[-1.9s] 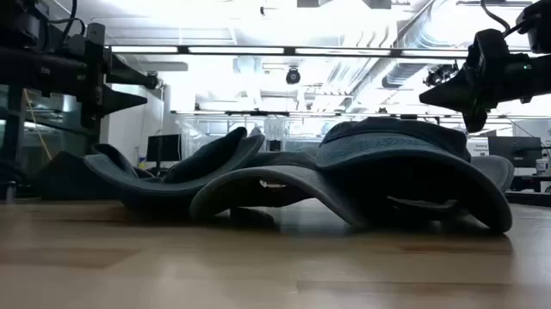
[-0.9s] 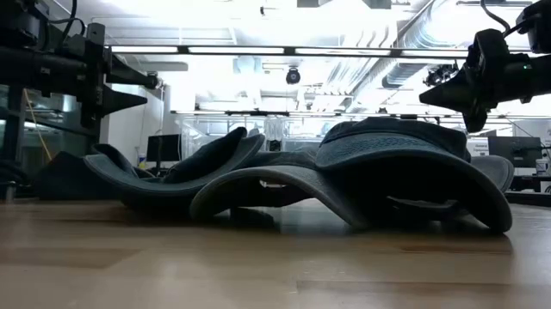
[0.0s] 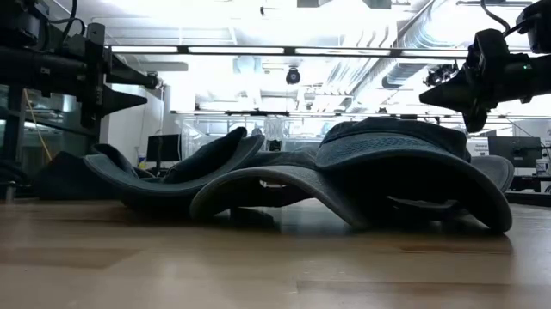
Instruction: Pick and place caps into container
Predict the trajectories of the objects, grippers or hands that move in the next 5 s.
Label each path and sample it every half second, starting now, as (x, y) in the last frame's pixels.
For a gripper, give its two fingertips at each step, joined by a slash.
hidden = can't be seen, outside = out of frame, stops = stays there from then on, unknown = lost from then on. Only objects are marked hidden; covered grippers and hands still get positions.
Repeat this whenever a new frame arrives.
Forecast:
robot's left gripper: (148, 101)/(153, 84) (148, 101)/(153, 84) (148, 101)/(153, 84) (150, 101)/(153, 83) (151, 70)/(150, 52) (133, 48)/(138, 34) (140, 59)/(145, 52) (98, 100)/(110, 98) (83, 110)/(103, 111) (71, 144)/(99, 149) (63, 166)/(97, 165)

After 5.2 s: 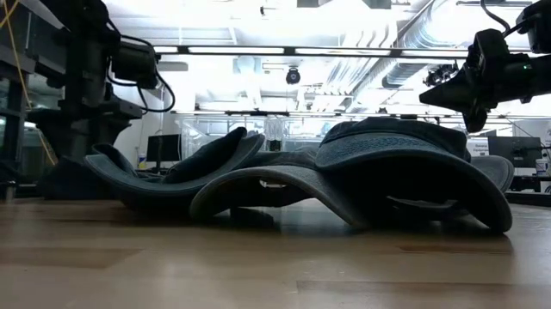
dark teal cap: (88, 178) (88, 178) (88, 178) (92, 178) (97, 176) (102, 167) (106, 155) (123, 125) (144, 91) (168, 66) (199, 57)
robot's left gripper: (69, 167)/(102, 164) (74, 167)/(99, 165) (78, 167)/(97, 164) (75, 180)/(95, 182) (78, 185)/(91, 187) (82, 185)/(82, 185) (94, 147)/(94, 147) (99, 105)/(100, 105) (120, 76)/(120, 76) (143, 65)/(142, 64) (177, 61)/(177, 62)

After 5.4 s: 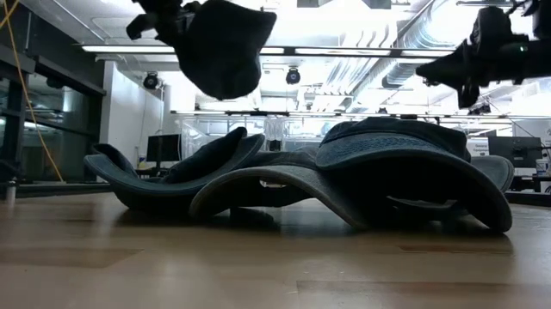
dark teal cap: (223, 49) (229, 65) (237, 62) (236, 64) (250, 80) (236, 95) (230, 108) (226, 124) (216, 158) (215, 166) (215, 166)
robot's left gripper: (198, 60)/(197, 60) (203, 66)/(203, 66) (211, 57)/(211, 57) (212, 58)/(211, 59) (222, 70)/(221, 70) (213, 80)/(212, 80) (210, 94)/(209, 94) (213, 109)/(211, 110) (209, 111)/(199, 116) (208, 91)/(201, 102) (195, 64)/(197, 74)
robot's right gripper: (415, 70)/(415, 71) (372, 52)/(373, 58) (309, 39)/(314, 55) (289, 38)/(296, 58) (293, 48)/(301, 68) (312, 52)/(321, 71) (315, 55)/(323, 73) (318, 59)/(327, 77) (318, 59)/(327, 77) (318, 59)/(326, 76) (336, 33)/(340, 49)

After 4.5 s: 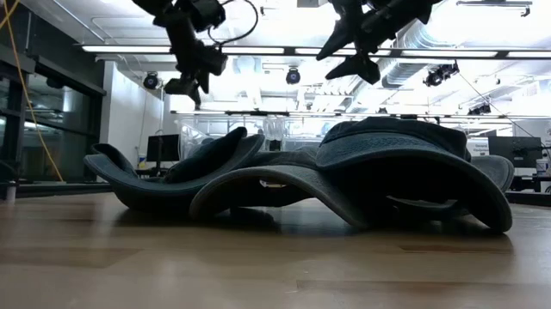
faded teal cap: (174, 176) (174, 176) (174, 176) (174, 176) (174, 176) (174, 176) (174, 176) (174, 176) (174, 176) (175, 177) (178, 162)
robot's left gripper: (208, 91)/(201, 102) (195, 64)/(197, 74) (189, 58)/(198, 56) (177, 72)/(189, 65) (126, 84)/(146, 70) (79, 115)/(112, 103) (89, 163)/(126, 146) (86, 176)/(137, 156) (87, 192)/(145, 172) (108, 187)/(119, 184) (127, 179)/(128, 179)
robot's right gripper: (318, 59)/(326, 76) (336, 33)/(340, 49) (393, 15)/(392, 28) (434, 33)/(431, 48) (445, 33)/(444, 49) (449, 42)/(448, 58) (449, 43)/(448, 58) (452, 47)/(451, 63) stops

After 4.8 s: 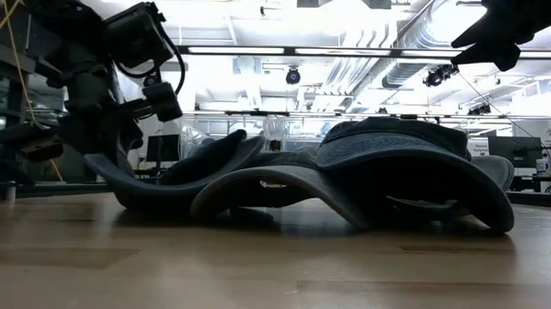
faded teal cap: (176, 177) (182, 140) (188, 102) (200, 69) (217, 56) (225, 65) (232, 79) (231, 87) (228, 100) (233, 106) (236, 107)
gray cap: (282, 184) (287, 184) (292, 184) stops
blue denim cap: (412, 170) (417, 170) (423, 170) stops
robot's left gripper: (114, 184)/(115, 184) (139, 156)/(140, 156) (134, 96)/(134, 96) (153, 51)/(154, 51) (182, 45)/(183, 45) (188, 56)/(188, 55) (209, 78)/(209, 77) (209, 77)/(209, 77) (202, 90)/(202, 90) (211, 99)/(211, 99) (214, 97)/(214, 97)
robot's right gripper: (452, 48)/(451, 63) (452, 47)/(451, 63) (452, 47)/(451, 62) (452, 45)/(451, 62) (446, 38)/(447, 56) (424, 25)/(428, 42) (390, 25)/(397, 42) (374, 17)/(380, 33) (375, 20)/(380, 36) (369, 31)/(373, 48) (365, 35)/(368, 51)

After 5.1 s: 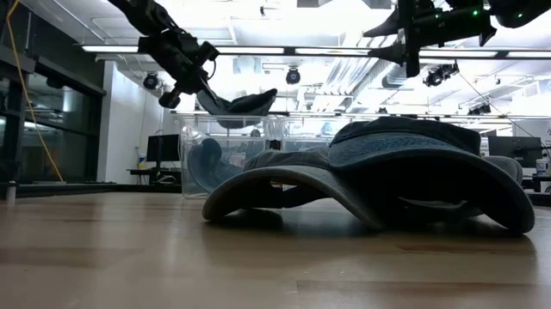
faded teal cap: (237, 107) (236, 125) (227, 144) (225, 151) stops
robot's left gripper: (214, 99)/(214, 99) (213, 119)/(214, 117) (204, 121)/(214, 113) (199, 92)/(212, 82) (205, 91)/(218, 85) (216, 88)/(227, 80) (207, 88)/(218, 81) (199, 81)/(208, 75) (194, 90)/(202, 87) stops
robot's right gripper: (363, 36)/(367, 52) (360, 35)/(364, 51) (360, 39)/(364, 55) (361, 41)/(365, 57) (371, 37)/(376, 51) (393, 47)/(400, 58) (421, 76)/(440, 86) (429, 114)/(455, 122) (433, 127)/(462, 135) (434, 147)/(465, 152) (448, 164)/(483, 165)

